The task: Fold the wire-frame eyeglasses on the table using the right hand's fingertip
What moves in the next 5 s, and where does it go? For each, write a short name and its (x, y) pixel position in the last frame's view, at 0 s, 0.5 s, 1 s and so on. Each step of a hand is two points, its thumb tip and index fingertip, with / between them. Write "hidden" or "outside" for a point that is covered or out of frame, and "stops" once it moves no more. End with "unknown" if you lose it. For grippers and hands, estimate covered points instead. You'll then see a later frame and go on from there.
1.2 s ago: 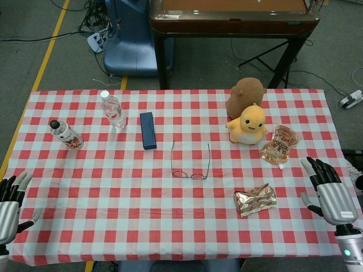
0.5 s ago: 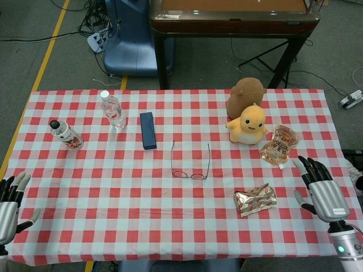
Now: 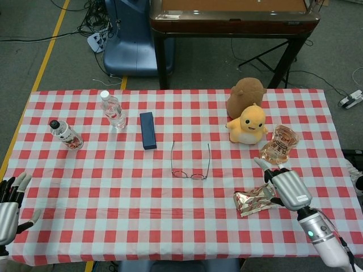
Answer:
wire-frame eyeglasses: (191, 165) (191, 165) (191, 165) (190, 166) (186, 173) (182, 185) (186, 183) (192, 179) stops
left robot hand: (39, 211)/(30, 176) (38, 211)/(28, 177) (38, 213)/(29, 178) (37, 213)/(28, 179) (36, 214)/(26, 180) (34, 215)/(24, 181) (34, 216)/(23, 182) (33, 217)/(22, 182) (34, 217)/(24, 182) stops
right robot hand: (264, 189)/(255, 158) (223, 185)/(208, 167) (217, 187)/(203, 171) (214, 189)/(200, 173) (209, 194)/(194, 178) (208, 198)/(192, 183) (213, 189)/(199, 175) (210, 182)/(197, 167) (215, 179)/(199, 161) (230, 175)/(214, 156) (228, 173)/(213, 155)

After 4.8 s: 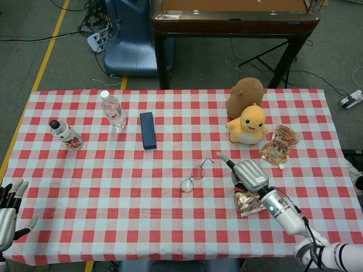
left robot hand: (37, 216)/(28, 182) (35, 217)/(24, 183) (33, 218)/(23, 184) stops
right robot hand: (233, 173)/(217, 154) (222, 174)/(206, 157) (213, 182)/(197, 166) (205, 190)/(189, 175) (203, 193)/(187, 178) (203, 190)/(188, 175) (201, 194)/(180, 176) (198, 215)/(174, 200) (195, 211)/(174, 197) (197, 203)/(177, 188) (201, 196)/(184, 180)

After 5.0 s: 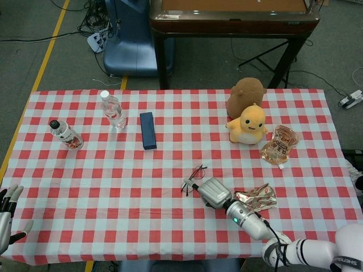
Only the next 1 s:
right robot hand: (201, 196)/(184, 180) (203, 192)/(188, 177) (209, 186)/(194, 168)

